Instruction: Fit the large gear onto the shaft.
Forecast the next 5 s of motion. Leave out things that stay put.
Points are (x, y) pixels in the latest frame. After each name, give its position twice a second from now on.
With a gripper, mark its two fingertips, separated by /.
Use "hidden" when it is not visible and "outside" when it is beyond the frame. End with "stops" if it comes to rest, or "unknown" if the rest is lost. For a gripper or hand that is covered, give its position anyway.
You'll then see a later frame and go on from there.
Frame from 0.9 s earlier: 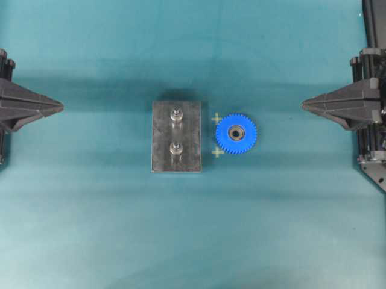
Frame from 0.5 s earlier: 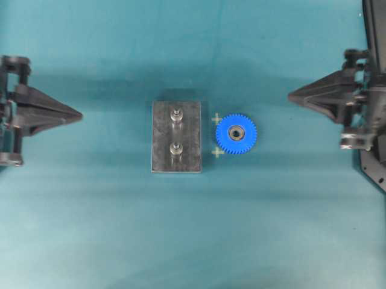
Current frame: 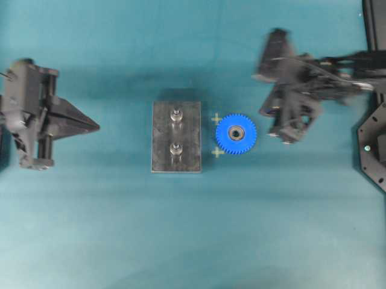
large blue gear: (236, 134) (236, 134) (236, 134) (223, 126) (200, 114) (183, 108) (177, 109) stops
robot's right gripper: (261, 113)/(261, 113) (239, 132)/(248, 106) (234, 135)/(244, 107) (235, 131)/(241, 115) (205, 109)/(211, 93) (178, 102)/(183, 85) (176, 105)/(181, 88) (175, 105)/(180, 88) (173, 111)/(183, 81) (181, 113)/(190, 82) (205, 118)/(213, 85)

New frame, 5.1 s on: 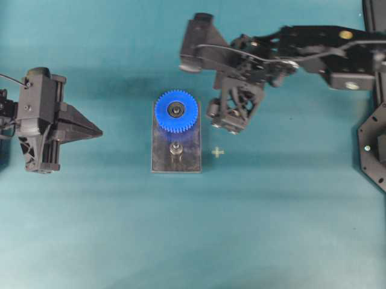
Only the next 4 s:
robot's right gripper: (208, 119)/(216, 85) (210, 131)/(216, 97) (211, 135)/(216, 100) (212, 139)/(216, 105) (211, 142)/(216, 108) stops

